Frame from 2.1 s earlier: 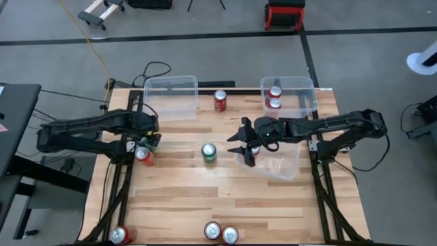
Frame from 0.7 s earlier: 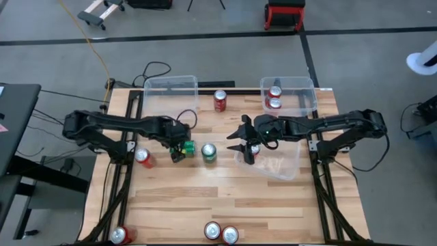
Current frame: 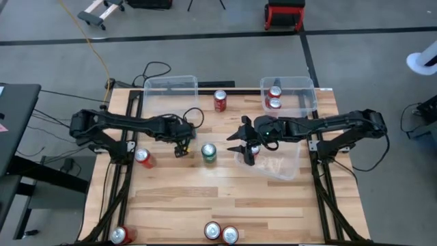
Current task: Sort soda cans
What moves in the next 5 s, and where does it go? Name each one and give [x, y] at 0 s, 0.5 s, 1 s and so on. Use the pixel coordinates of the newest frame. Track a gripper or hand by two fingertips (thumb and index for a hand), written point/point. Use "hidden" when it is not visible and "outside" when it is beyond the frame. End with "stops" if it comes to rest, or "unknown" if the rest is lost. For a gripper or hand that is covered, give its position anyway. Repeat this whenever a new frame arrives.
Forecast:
green soda can: [183, 145] [188, 142] [192, 139] [197, 137] [204, 142] [210, 146] [212, 146] [213, 146] [214, 146] [213, 146] [210, 145]
robot's left gripper: [180, 129]/[184, 143] [180, 124]/[183, 137] [181, 135]/[186, 146] [192, 132]/[196, 145] [201, 137]/[205, 151] [203, 139]/[206, 153] [206, 139]/[210, 154] [207, 138]/[211, 153] [211, 137]/[215, 152] [209, 138]/[212, 152] [208, 138]/[212, 152]
robot's right gripper: [227, 149]/[227, 139] [227, 149]/[227, 139] [227, 147]/[227, 137] [224, 144]/[224, 133] [212, 148]/[213, 130] [212, 155]/[210, 136] [212, 155]/[210, 138] stops

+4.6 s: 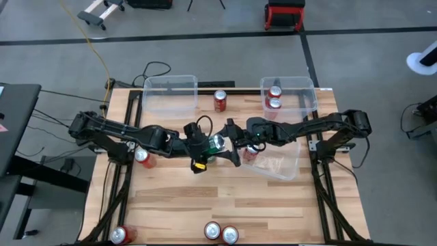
green soda can: [212, 146] [209, 145] [206, 144] [214, 144] [220, 142] [219, 140] [218, 137] [201, 128] [179, 118] hidden [194, 144]
robot's left gripper: [208, 138]/[212, 152] [208, 138]/[212, 153] [195, 133]/[202, 152] [194, 137]/[204, 157] [209, 135]/[216, 158] [210, 136]/[216, 154] [209, 132]/[216, 150] [185, 106]/[195, 122] [172, 113]/[183, 124] [186, 128]/[193, 140] [191, 138]/[198, 148]
robot's right gripper: [212, 157]/[210, 139] [212, 154]/[210, 141] [211, 152]/[208, 138] [229, 145]/[221, 132] [229, 149]/[222, 136] [229, 149]/[222, 135] [230, 148]/[222, 135] [224, 140]/[218, 125] [243, 141]/[235, 124] [245, 141]/[237, 124] [245, 146]/[237, 128]

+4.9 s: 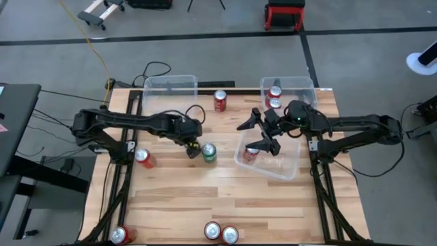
robot's left gripper: [190, 137]/[196, 148] [194, 136]/[202, 148] [191, 132]/[200, 145] [165, 127]/[177, 141] [149, 146]/[162, 157] [135, 185]/[148, 197] [122, 215]/[131, 227] [119, 242]/[120, 243] [117, 239]/[117, 239] [122, 235]/[122, 235] [134, 224]/[134, 224]
robot's right gripper: [245, 146]/[237, 129] [245, 145]/[237, 128] [245, 145]/[237, 128] [244, 147]/[237, 130] [257, 152]/[247, 134] [257, 152]/[249, 133] [256, 152]/[248, 133] [256, 155]/[246, 135] stops

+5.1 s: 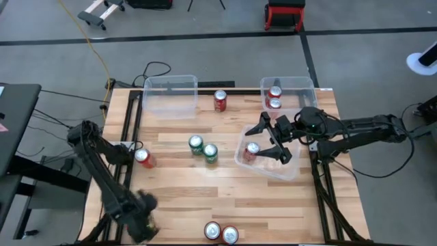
red soda can: hidden [131, 217] [131, 218] [132, 219] [134, 220] [150, 204] [177, 178] [184, 169] stops
robot's left gripper: [142, 220]/[142, 220] [144, 200]/[144, 200] [140, 205]/[148, 209] [131, 205]/[147, 213] [136, 205]/[150, 212] [141, 203]/[152, 210] [177, 168]/[187, 177] [184, 159]/[195, 167] [182, 156]/[195, 166] [175, 146]/[188, 159] [164, 118]/[179, 131]
robot's right gripper: [255, 154]/[245, 134] [255, 154]/[245, 134] [256, 157]/[245, 137] [256, 159]/[246, 139] [256, 159]/[245, 139] [255, 158]/[245, 138] [254, 156]/[245, 136] [254, 156]/[245, 136] [252, 156]/[244, 136] [244, 149]/[239, 130] [234, 96]/[240, 83]

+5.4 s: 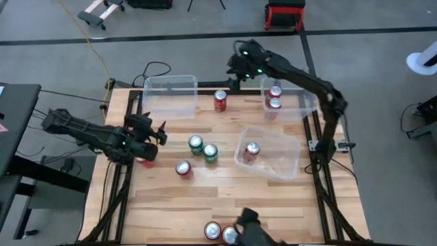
red soda can: [220, 101] [220, 101] [220, 101] [220, 101] [221, 100] [222, 99] [221, 96] [220, 83] [223, 79] stops
clear plastic bin: [170, 97] [170, 97] [170, 97] [170, 97] [170, 97] [170, 97] [170, 97] [171, 98] [178, 100] [178, 102] [189, 103]
hand on the right: outside outside outside [239, 234]/[247, 221] [240, 231]/[247, 219] [240, 233]/[248, 223] [239, 237]/[247, 228] [243, 242]/[254, 234] [248, 245]/[261, 238] stops
robot's left gripper: [151, 112]/[166, 121] [150, 104]/[165, 112] [165, 91]/[178, 101] [174, 89]/[184, 100] [173, 87]/[183, 99] [175, 89]/[183, 101] [174, 82]/[184, 92] [183, 91]/[191, 98] [200, 90]/[207, 100] [189, 84]/[197, 94] [204, 94]/[210, 103]
robot's right gripper: [222, 84]/[227, 73] [214, 92]/[220, 83] [216, 100]/[221, 90] [215, 99]/[221, 87] [218, 103]/[224, 91] [221, 103]/[225, 94] [219, 101]/[223, 92] [220, 90]/[224, 79] [223, 84]/[227, 73] stops

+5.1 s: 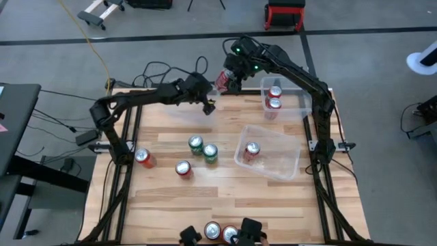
red soda can: [223, 80] [223, 79] [209, 81] [208, 94] [210, 100] [213, 100] [216, 100] [221, 109] stops
clear plastic bin: [192, 103] [197, 104] [195, 103] [195, 103] [200, 104] [208, 104] [216, 105] stops
hand on the right: [251, 245]/[264, 238] [249, 245]/[262, 236] [229, 245]/[240, 238] [226, 243]/[235, 233] [225, 242]/[234, 231] [227, 241]/[236, 231] [229, 241]/[238, 231] [230, 241]/[237, 231] [228, 240]/[235, 228] [232, 242]/[240, 232] [238, 245]/[247, 236]
robot's left gripper: [208, 92]/[215, 102] [206, 88]/[213, 99] [179, 82]/[188, 92] [173, 92]/[183, 101] [173, 92]/[183, 101] [172, 95]/[182, 103] [174, 92]/[184, 101] [174, 92]/[184, 101] [174, 92]/[184, 101] [174, 91]/[184, 101] [168, 99]/[178, 108]
robot's right gripper: [224, 85]/[229, 74] [224, 84]/[229, 73] [210, 87]/[213, 75] [206, 100]/[209, 90] [216, 108]/[218, 97] [230, 106]/[231, 96] [219, 105]/[218, 94] [223, 113]/[220, 103] [222, 114]/[219, 101] [222, 110]/[219, 97] [226, 100]/[226, 86]

